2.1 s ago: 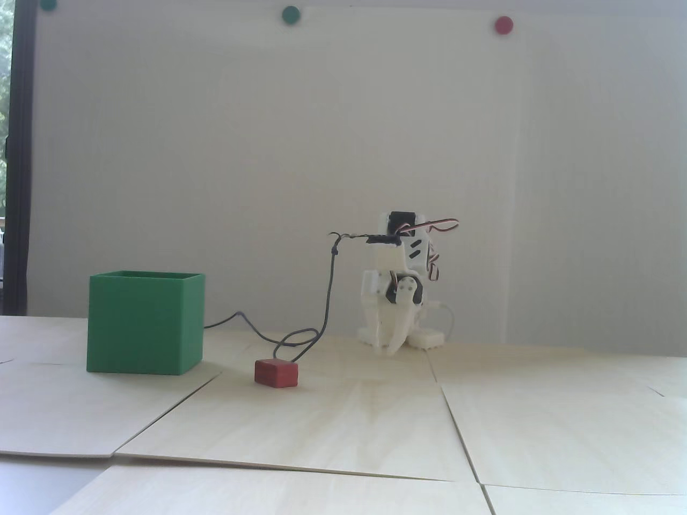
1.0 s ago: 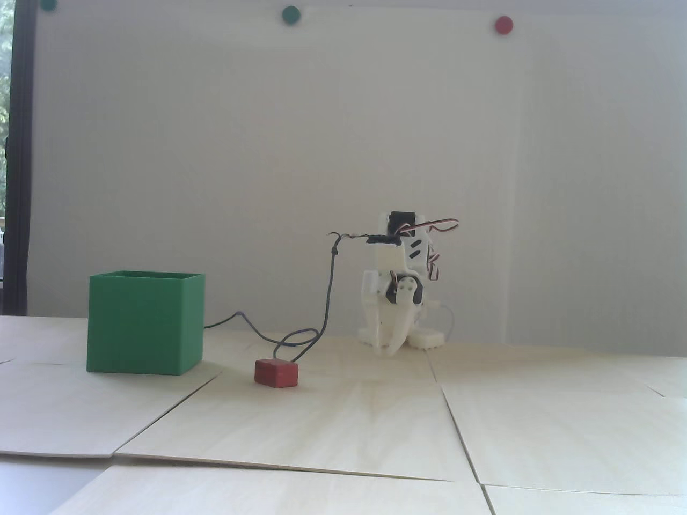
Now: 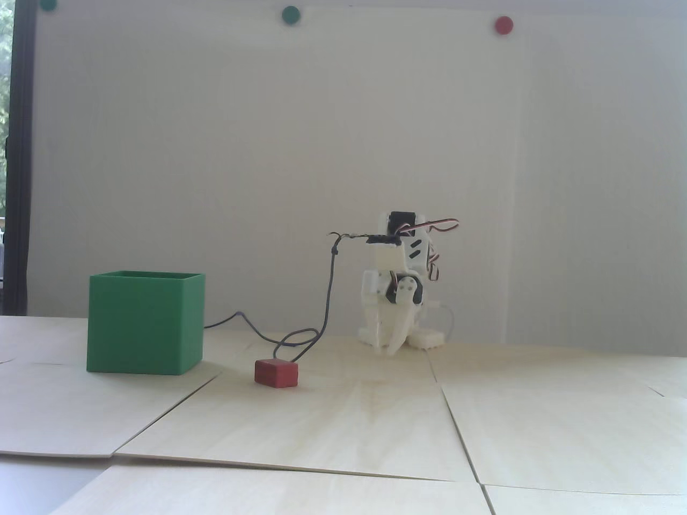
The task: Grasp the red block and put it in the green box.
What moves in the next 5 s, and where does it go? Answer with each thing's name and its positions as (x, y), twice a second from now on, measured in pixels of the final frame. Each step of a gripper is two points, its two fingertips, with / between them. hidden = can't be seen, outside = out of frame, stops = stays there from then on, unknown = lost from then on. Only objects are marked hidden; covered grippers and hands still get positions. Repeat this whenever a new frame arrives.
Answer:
gripper: (385, 348)/(385, 348) (385, 348)/(385, 348) (385, 348)/(385, 348) (381, 313)/(386, 312) (297, 324)/(305, 323) (293, 341)/(309, 342) (304, 330)/(325, 331) (311, 348)/(332, 351) (300, 351)/(321, 353) (311, 354)/(331, 356) (290, 346)/(312, 347)

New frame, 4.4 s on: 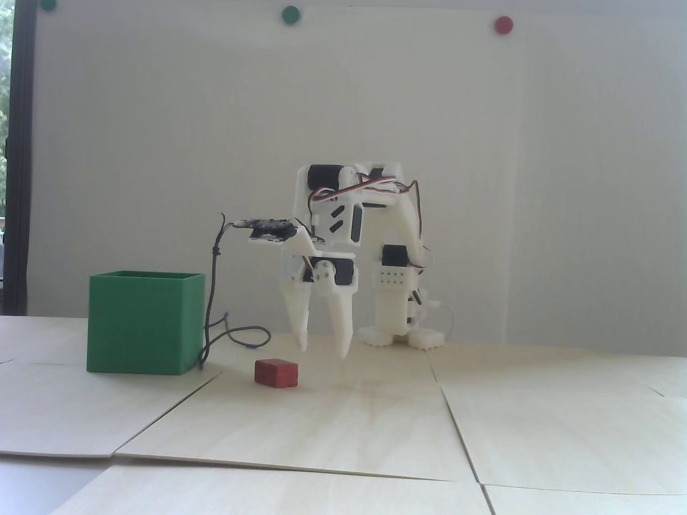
gripper: (311, 354)/(331, 356) (292, 347)/(313, 348) (290, 346)/(311, 346) (263, 343)/(283, 344) (248, 341)/(267, 342) (244, 340)/(262, 341) (264, 345)/(282, 346) (272, 347)/(291, 349) (272, 347)/(291, 349) (272, 347)/(293, 349) (274, 348)/(303, 351)

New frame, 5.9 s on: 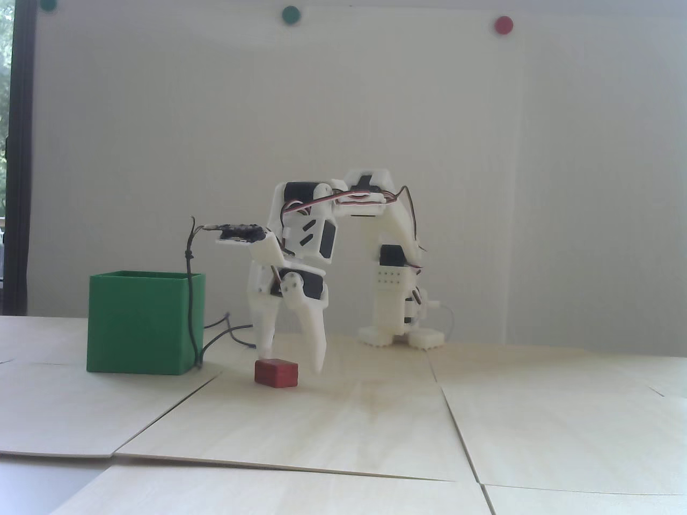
red block: (276, 373) (276, 373) (276, 373) (278, 373) (263, 338) (235, 264) (198, 227) (168, 217) (169, 217) (163, 223) (153, 235)
gripper: (273, 368)/(301, 372) (274, 376)/(302, 380) (277, 384)/(304, 388) (279, 383)/(294, 385) (268, 354)/(282, 356) (233, 271)/(245, 270) (199, 235)/(208, 234) (166, 228)/(171, 226) (181, 229)/(187, 227) (161, 238)/(167, 235) (157, 237)/(162, 235)

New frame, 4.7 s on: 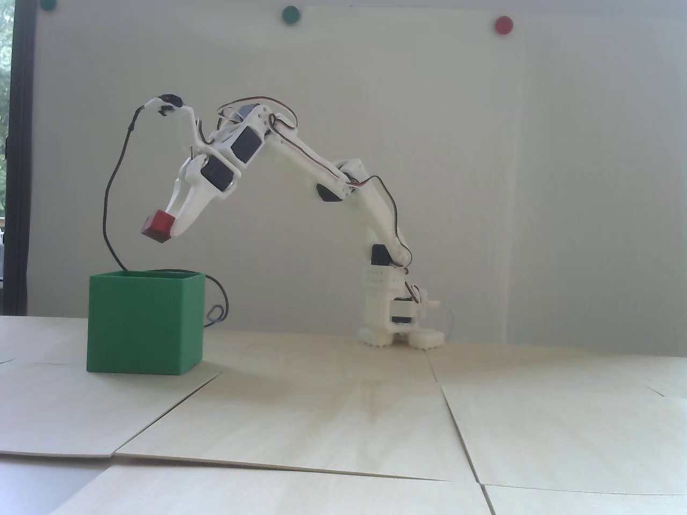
red block: (158, 226) (150, 241) (142, 242) (142, 242) hidden hidden hidden hidden hidden hidden hidden
gripper: (162, 238)/(167, 235) (156, 245)/(162, 243) (145, 253)/(151, 251) (145, 253)/(151, 250) (145, 252)/(154, 249) (243, 195)/(245, 194) (312, 261)/(312, 261) (372, 335)/(372, 335) (379, 352)/(379, 352) stops

